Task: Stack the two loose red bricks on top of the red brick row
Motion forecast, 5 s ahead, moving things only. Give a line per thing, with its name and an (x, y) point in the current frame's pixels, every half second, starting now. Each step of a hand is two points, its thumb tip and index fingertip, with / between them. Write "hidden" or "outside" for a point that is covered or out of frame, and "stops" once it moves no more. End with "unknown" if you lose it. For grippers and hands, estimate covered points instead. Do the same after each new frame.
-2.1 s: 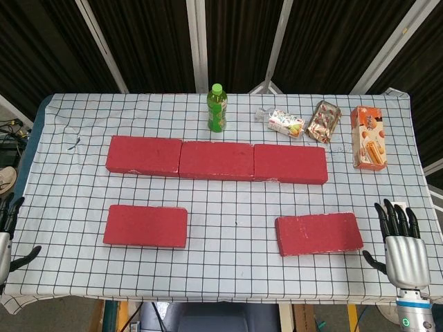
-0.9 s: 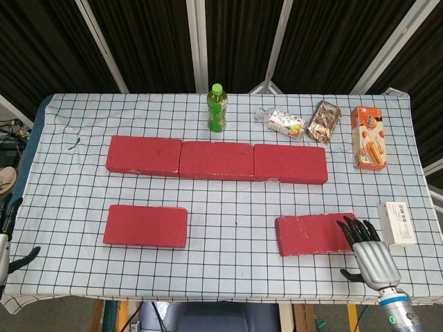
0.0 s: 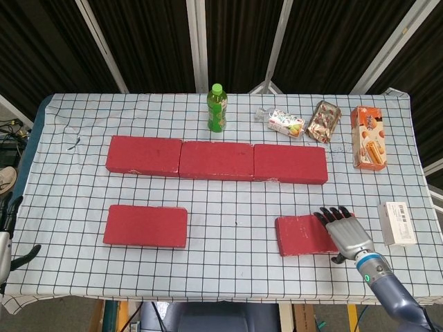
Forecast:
scuffed red brick: (319, 234) (319, 234) (319, 234) (319, 234) (319, 234) (319, 230) (314, 211) (292, 174) (262, 152) (254, 152) (254, 154)
left robot hand: (39, 246)/(21, 196) (37, 246)/(18, 197) (39, 245)/(21, 196) (39, 245)/(22, 196) (40, 245)/(22, 196) (39, 245)/(22, 196) (37, 243)/(17, 195) (35, 238)/(13, 191) (34, 238)/(12, 191) (31, 239)/(6, 191) (31, 238)/(6, 191)
right robot hand: (332, 259)/(314, 213) (324, 257)/(308, 212) (323, 255)/(308, 211) (320, 255)/(305, 212) (320, 254)/(305, 211) (320, 250)/(305, 208) (315, 232)/(300, 190) (290, 195)/(282, 151) (258, 170)/(254, 127) (249, 169)/(246, 128) (249, 170)/(245, 131)

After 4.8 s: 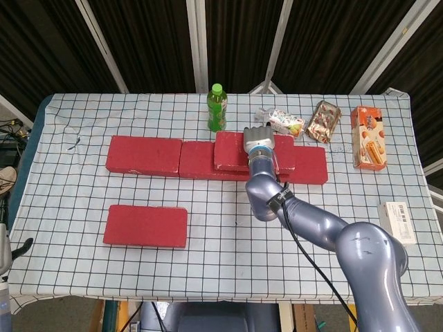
left robot hand: (32, 239)/(7, 191) (30, 238)/(5, 191) (29, 238)/(4, 192) (28, 238)/(3, 192) (27, 238)/(2, 192) (26, 238)/(1, 191) (28, 236)/(4, 189) (35, 238)/(13, 190) (52, 244)/(32, 195) (74, 248)/(68, 197) (95, 242)/(104, 192)
right robot hand: (249, 169)/(246, 129) (248, 172)/(245, 133) (248, 172)/(244, 133) (248, 172)/(244, 133) (247, 172)/(244, 132) (245, 170)/(240, 129) (279, 180)/(275, 131) (323, 207)/(323, 152) (352, 240)/(363, 188) (366, 258)/(384, 209) (366, 262)/(384, 212)

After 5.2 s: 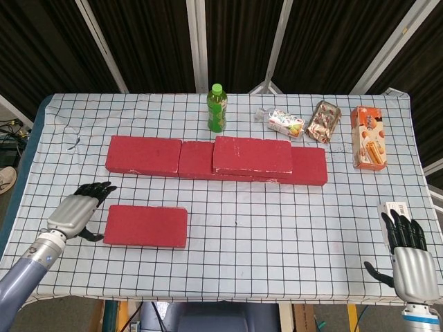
red brick: (146, 226) (146, 226) (146, 226) (146, 226) (146, 226) (146, 225) (146, 219) (146, 188) (150, 153) (162, 144) (167, 148)
left robot hand: (103, 237)/(116, 187) (119, 243)/(135, 197) (129, 244)/(147, 199) (133, 246)/(152, 204) (132, 246)/(152, 205) (132, 245)/(152, 204) (133, 239)/(152, 199) (132, 208)/(150, 167) (136, 172)/(154, 131) (149, 160)/(167, 122) (155, 163)/(173, 127)
right robot hand: (365, 263)/(382, 213) (366, 261)/(384, 212) (368, 260)/(387, 212) (368, 260)/(389, 212) (368, 260)/(390, 212) (368, 260)/(389, 212) (368, 261)/(390, 212) (371, 258)/(394, 210) (379, 254)/(403, 208) (382, 253)/(406, 207) (385, 253)/(411, 207)

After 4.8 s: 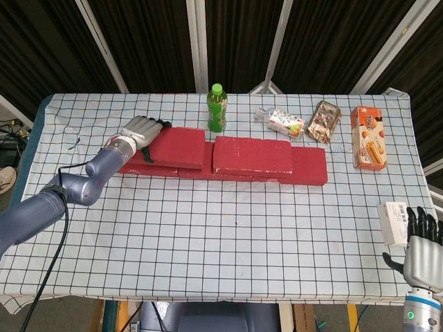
red brick: (165, 147) (171, 150) (173, 150) stops
left robot hand: (152, 162)/(170, 125) (158, 165)/(176, 130) (161, 165)/(180, 129) (164, 166)/(183, 131) (165, 166)/(183, 131) (164, 166)/(182, 131) (163, 165)/(181, 129) (165, 166)/(183, 131) (157, 161)/(175, 123) (129, 163)/(140, 130) (113, 167)/(120, 136)
right robot hand: (383, 253)/(408, 207) (388, 252)/(415, 207) (390, 252)/(418, 207) (391, 253)/(420, 208) (391, 253)/(421, 208) (391, 253)/(421, 208) (391, 254)/(421, 209) (393, 254)/(423, 210) (392, 255)/(422, 210) (388, 255)/(416, 210) (384, 255)/(410, 210)

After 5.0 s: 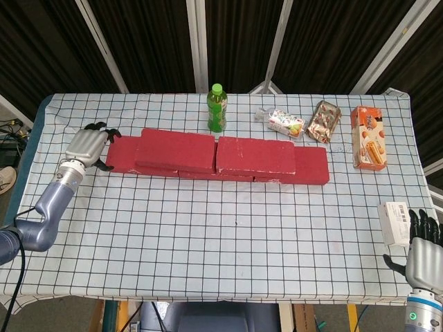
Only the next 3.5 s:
left robot hand: (113, 167)/(120, 136) (122, 171)/(130, 142) (124, 172)/(132, 145) (127, 173)/(136, 147) stops

